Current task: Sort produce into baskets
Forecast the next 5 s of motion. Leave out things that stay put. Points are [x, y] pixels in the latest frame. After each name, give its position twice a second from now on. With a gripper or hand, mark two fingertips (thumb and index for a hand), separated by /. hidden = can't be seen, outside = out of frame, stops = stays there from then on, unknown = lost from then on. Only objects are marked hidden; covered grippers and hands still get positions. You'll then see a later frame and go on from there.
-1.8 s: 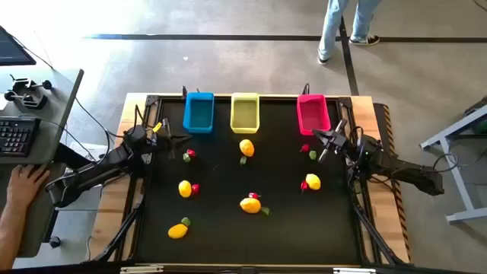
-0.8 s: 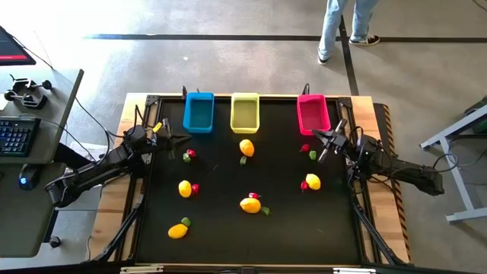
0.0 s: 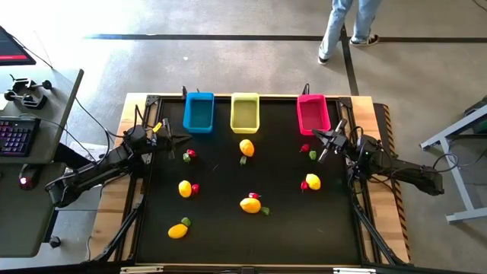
left gripper: [192, 135]/[192, 137] [192, 135]/[192, 137] [191, 135]/[191, 137] [200, 139]/[200, 140] [211, 145]/[211, 147] [225, 152]/[224, 155] [236, 158]/[235, 162] [241, 158]/[239, 166] [242, 154]/[240, 164] [242, 152]/[240, 162] [241, 157]/[239, 167]

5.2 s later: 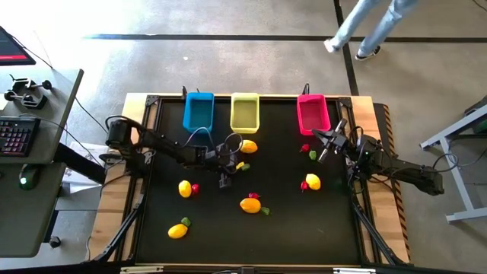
left gripper: [240, 161]/[238, 170] [237, 161]/[236, 170] [237, 161]/[236, 171] [240, 160]/[238, 172] [240, 160]/[239, 172] [240, 160]/[238, 172] [237, 158]/[236, 170] [242, 146]/[239, 162] [246, 138]/[243, 156] stops

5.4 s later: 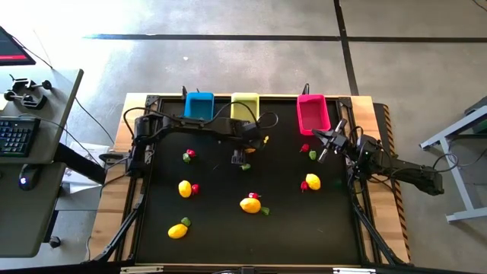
yellow lemon: [248, 146] [244, 117] [244, 104] stops
left gripper: [249, 141]/[247, 153] [243, 112]/[245, 124] [243, 97]/[245, 110] [244, 99]/[246, 111] [243, 96]/[244, 108] [242, 99]/[244, 111] [242, 101]/[243, 113] [243, 98]/[245, 115] [242, 92]/[246, 109] [233, 101]/[236, 115] [224, 117]/[226, 126]
hand on the left: outside [212, 272]/[216, 263] [213, 269]/[219, 257] [212, 265]/[224, 248] [208, 263]/[221, 245] [208, 263]/[221, 246] [208, 263]/[222, 246] [211, 265]/[227, 246] [205, 266]/[223, 247] outside outside

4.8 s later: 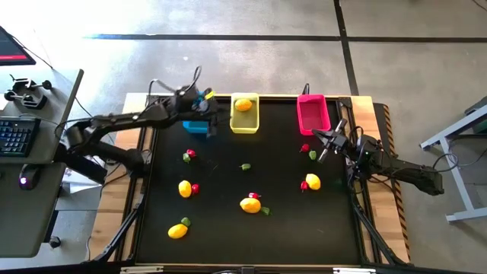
left gripper: [227, 108]/[230, 119] [219, 136]/[219, 139] [208, 158]/[206, 163] [197, 179]/[194, 187] [195, 187]/[191, 196] [196, 185]/[192, 194] stops

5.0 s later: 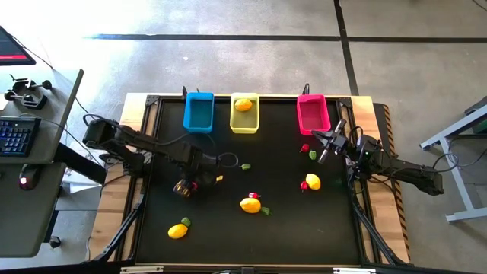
small red pepper: [193, 186] hidden hidden hidden hidden hidden hidden hidden [198, 111] stops
left gripper: [196, 182]/[192, 193] [195, 183]/[191, 191] [198, 169]/[194, 175] [200, 145]/[198, 151] [200, 121]/[198, 128] [199, 107]/[199, 114] [201, 106]/[201, 116] [211, 108]/[213, 119] [221, 127]/[222, 133] [224, 141]/[224, 144] [228, 143]/[228, 145]

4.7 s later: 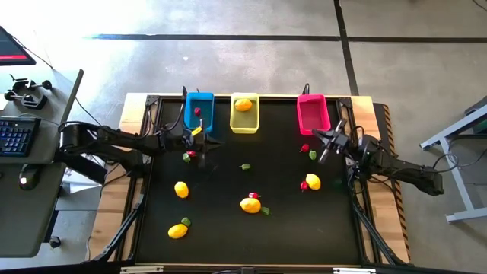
right gripper: [313, 130]/[312, 132] [309, 135]/[308, 138] [296, 152]/[295, 157] [282, 168]/[281, 177] [269, 185]/[268, 196] [265, 202]/[267, 215] [264, 205]/[268, 216] [267, 205]/[269, 211] [285, 167]/[286, 174] [307, 111]/[306, 117] [311, 107]/[310, 113]

